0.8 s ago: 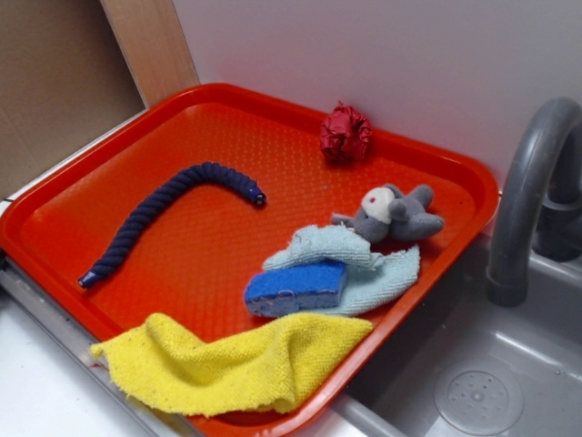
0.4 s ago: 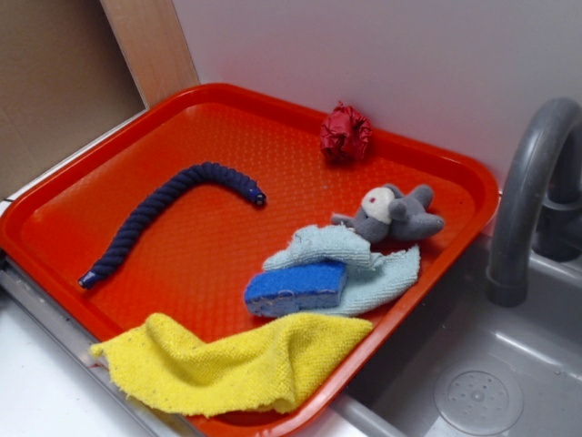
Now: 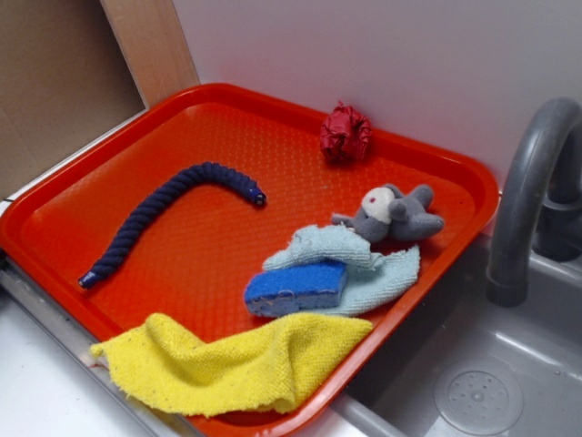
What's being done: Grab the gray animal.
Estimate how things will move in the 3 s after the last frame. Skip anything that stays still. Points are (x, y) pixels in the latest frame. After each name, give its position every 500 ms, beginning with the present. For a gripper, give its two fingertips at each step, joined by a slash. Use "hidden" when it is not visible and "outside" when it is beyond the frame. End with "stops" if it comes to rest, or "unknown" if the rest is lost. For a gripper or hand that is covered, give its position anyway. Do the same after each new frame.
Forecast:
gray plush bunny: (393, 215) (393, 215) (393, 215) (393, 215) (395, 212) (380, 198) (326, 139)
robot's right gripper: outside (82, 45)/(99, 70) (254, 80)/(274, 116) (378, 136)/(398, 182) (388, 194)/(403, 242) (392, 205)/(404, 241) (329, 127)/(349, 161)

